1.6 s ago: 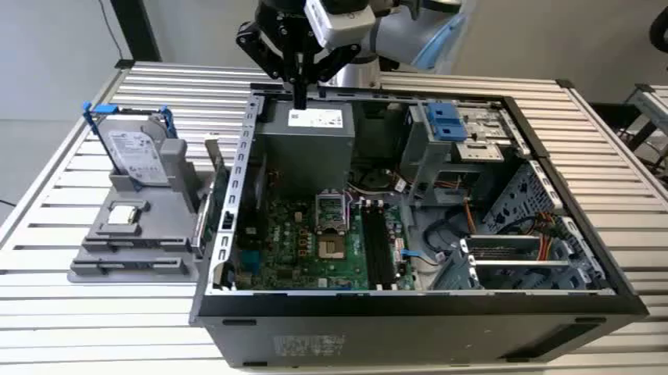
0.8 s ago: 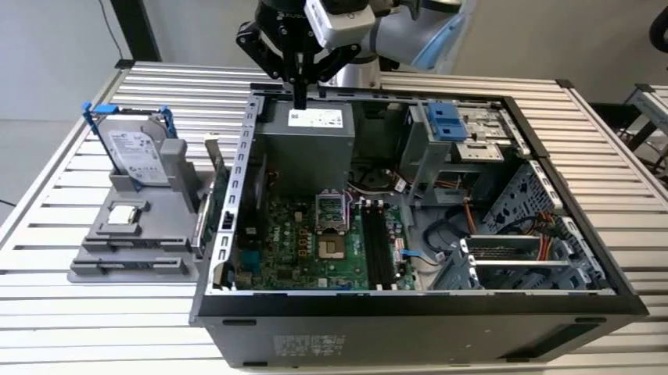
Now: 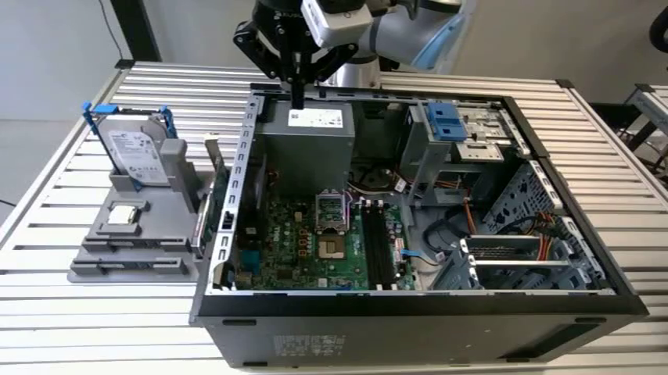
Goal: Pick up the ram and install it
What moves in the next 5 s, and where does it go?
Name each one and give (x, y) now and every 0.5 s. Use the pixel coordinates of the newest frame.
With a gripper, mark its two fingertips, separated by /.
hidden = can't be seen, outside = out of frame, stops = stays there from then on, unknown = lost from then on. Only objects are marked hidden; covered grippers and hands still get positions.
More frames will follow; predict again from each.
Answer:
gripper: (300, 105)/(300, 105) (291, 105)/(291, 105) (284, 104)/(284, 104) (279, 104)/(279, 104) (278, 104)/(278, 104) (277, 104)/(277, 104) (276, 104)/(276, 104) (275, 104)/(275, 104) (272, 104)/(272, 104) stops

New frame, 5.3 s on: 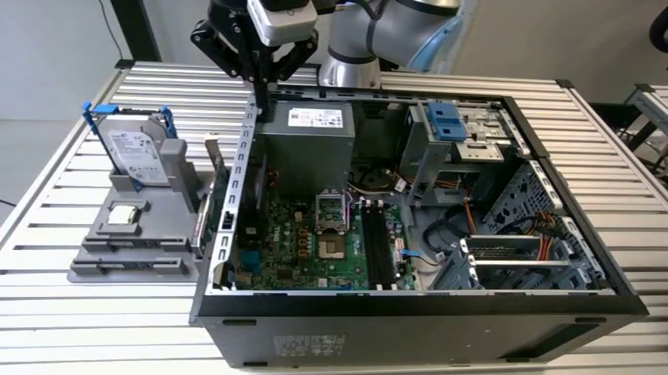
gripper: (265, 104)/(265, 104) (261, 104)/(261, 104) (260, 104)/(260, 104) (257, 104)/(257, 104) (253, 104)/(253, 104) (249, 103)/(249, 103) (241, 103)/(241, 103) (234, 103)/(234, 103) (228, 103)/(228, 103) (222, 103)/(222, 103) (216, 102)/(216, 102)

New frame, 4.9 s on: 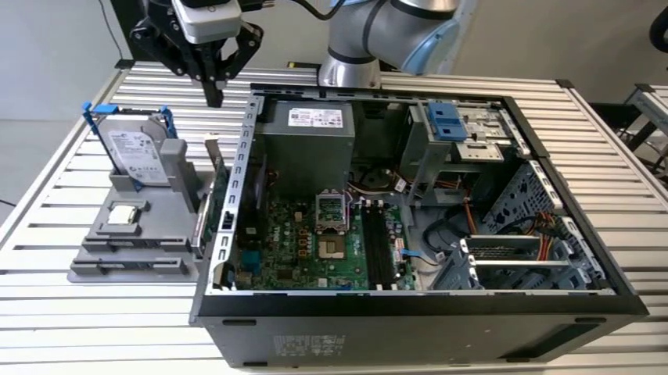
gripper: (217, 102)/(217, 102) (211, 102)/(211, 102) (205, 102)/(205, 102) (198, 102)/(198, 102) (193, 102)/(193, 102) (188, 102)/(188, 102) (183, 101)/(183, 101) (177, 101)/(177, 101) (171, 101)/(171, 101) (164, 101)/(164, 101) (156, 101)/(156, 101)

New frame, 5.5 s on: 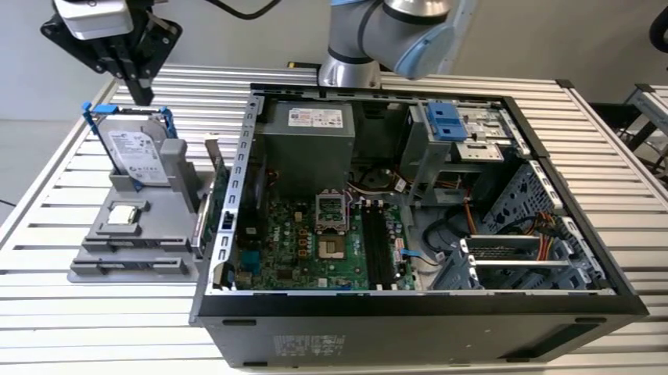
gripper: (145, 100)/(145, 100) (134, 100)/(134, 100) (123, 100)/(123, 100) (114, 100)/(114, 100) (109, 100)/(109, 100) (105, 100)/(105, 100) (100, 99)/(100, 99) (100, 99)/(100, 99) (97, 104)/(97, 104) (92, 114)/(92, 114) (88, 122)/(88, 122)

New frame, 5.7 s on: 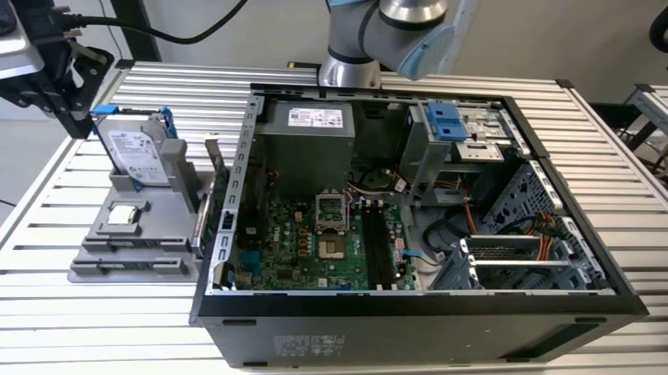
gripper: (83, 131)/(83, 131) (79, 139)/(79, 139) (75, 147)/(75, 147) (73, 151)/(73, 151) stops

